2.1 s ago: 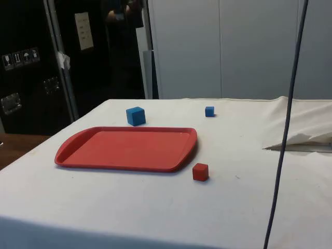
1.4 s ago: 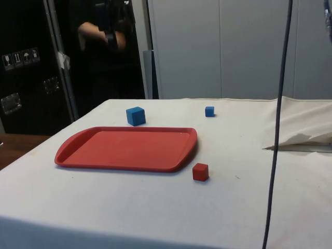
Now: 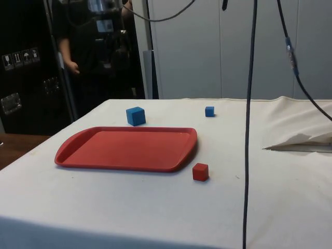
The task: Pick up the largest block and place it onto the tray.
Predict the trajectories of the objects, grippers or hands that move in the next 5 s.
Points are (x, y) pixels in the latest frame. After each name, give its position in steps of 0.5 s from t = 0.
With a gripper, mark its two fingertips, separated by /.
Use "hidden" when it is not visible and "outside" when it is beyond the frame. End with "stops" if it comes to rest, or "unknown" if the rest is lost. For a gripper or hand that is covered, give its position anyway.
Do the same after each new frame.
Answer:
large blue block: (136, 116) (136, 116) (136, 116) (136, 116) (136, 116) (136, 116) (136, 116) (136, 116) (136, 116) (136, 111) (135, 102)
black robot gripper: (110, 77)/(126, 66) (113, 81)/(129, 71) (117, 89)/(133, 79) (120, 95)/(137, 85) (123, 101)/(141, 90) (123, 107)/(142, 96) (123, 114)/(143, 103) (126, 117)/(146, 107) (129, 118)/(145, 108) (131, 114)/(142, 105) (129, 105)/(141, 95)

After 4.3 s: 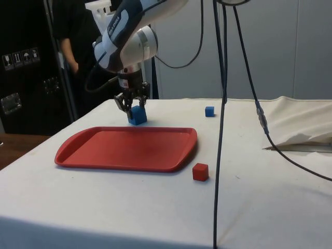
large blue block: (137, 115) (136, 106) (134, 96) (132, 87) (124, 79) (115, 73) (107, 71) (101, 73) (101, 73) (99, 77) (98, 85)
black robot gripper: (131, 118)/(143, 109) (130, 108)/(141, 99) (128, 99)/(140, 89) (125, 89)/(138, 80) (117, 81)/(130, 72) (108, 75)/(122, 65) (99, 74)/(114, 63) (92, 76)/(107, 65) (92, 76)/(107, 65) (92, 80)/(106, 70) (90, 88)/(105, 76)

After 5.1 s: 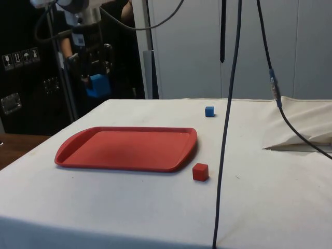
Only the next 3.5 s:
large blue block: (98, 86) (97, 95) (97, 104) (98, 114) (100, 124) (102, 134) (104, 139) (105, 141)
black robot gripper: (90, 89)/(104, 78) (91, 99)/(103, 87) (92, 108)/(103, 96) (94, 118)/(103, 106) (97, 129)/(104, 116) (100, 139)/(106, 127) (100, 142)/(108, 128) (97, 139)/(109, 127)

